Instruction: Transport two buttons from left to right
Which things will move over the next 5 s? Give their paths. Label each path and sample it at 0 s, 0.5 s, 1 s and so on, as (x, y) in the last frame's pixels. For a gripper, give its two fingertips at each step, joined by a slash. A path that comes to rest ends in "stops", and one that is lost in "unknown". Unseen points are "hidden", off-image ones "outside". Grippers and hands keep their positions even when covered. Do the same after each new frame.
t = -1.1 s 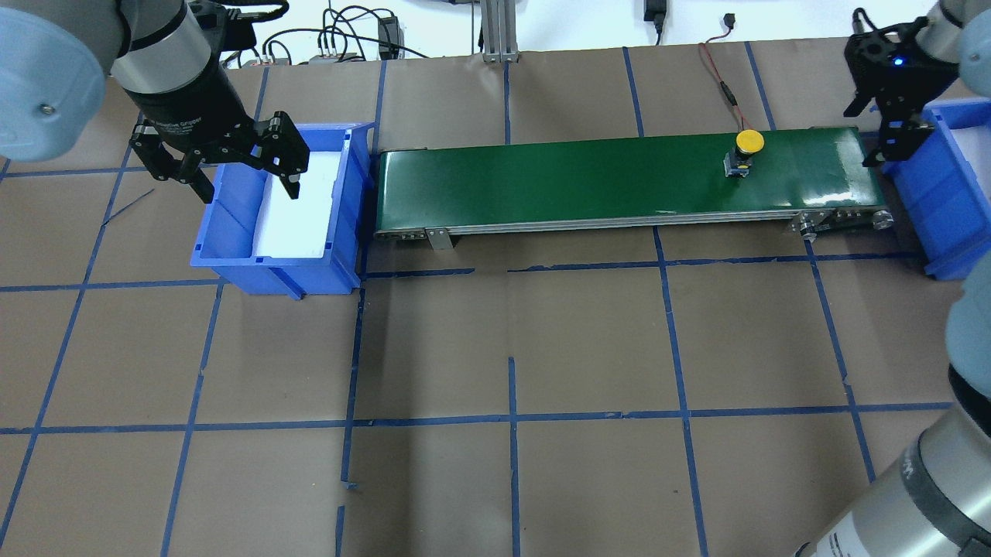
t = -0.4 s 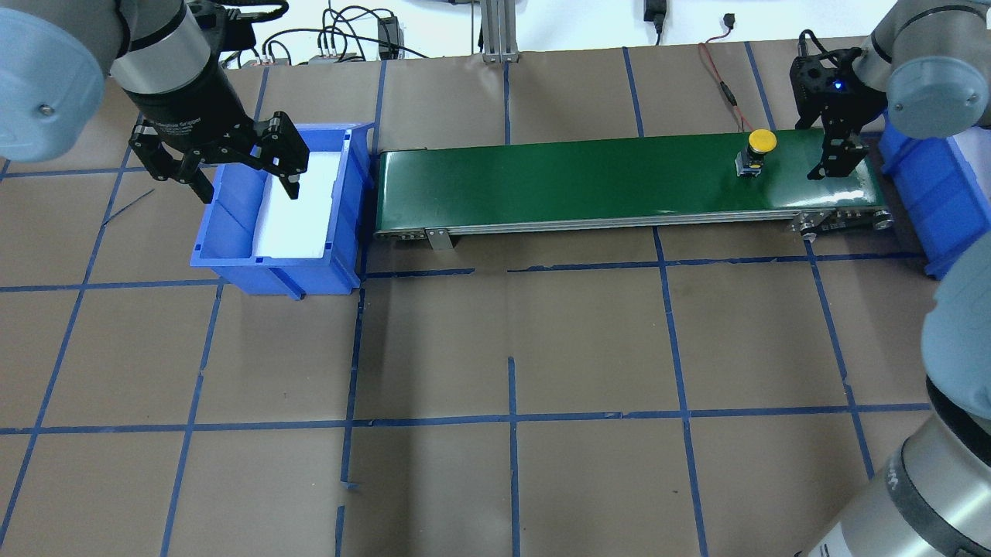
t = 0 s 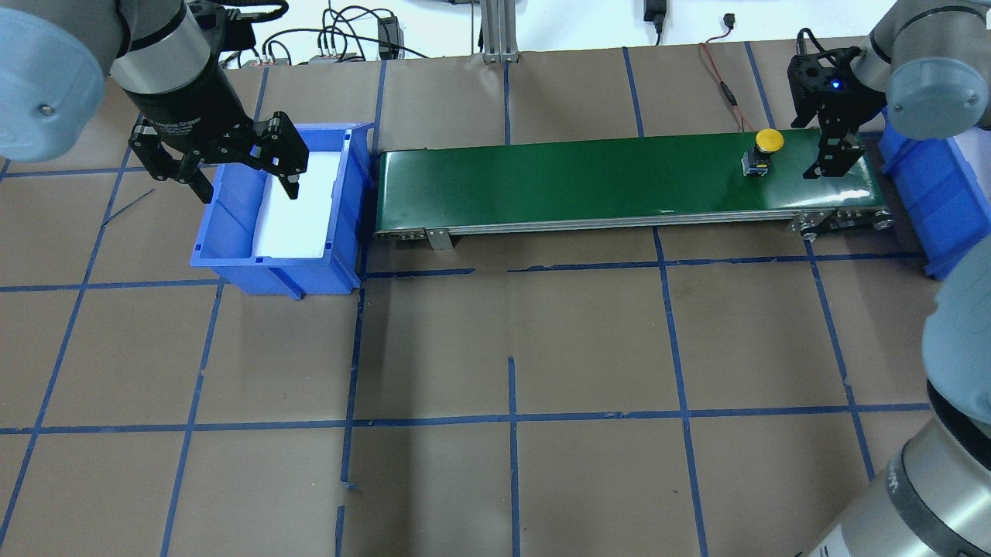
yellow-capped push button: (762, 152) (772, 152) (778, 152) (786, 150) (793, 150) (838, 116) (947, 144) hidden hidden hidden hidden
robot's right gripper: (809, 174)/(799, 127) (794, 178)/(784, 132) (792, 180)/(782, 133) (791, 180)/(782, 135) (792, 171)/(786, 145) (834, 141)/(827, 119) (986, 141)/(977, 117) outside/(983, 176) (983, 215)/(970, 187) outside outside

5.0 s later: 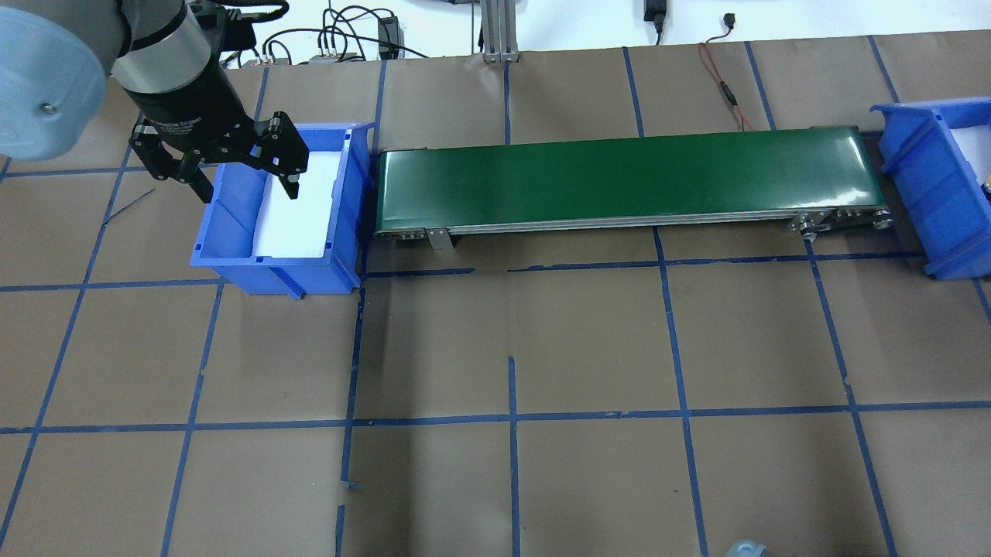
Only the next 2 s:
robot's right gripper: outside (950, 211)/(958, 151) (793, 201)/(837, 150) (696, 188)/(771, 160) (683, 159)/(764, 146)

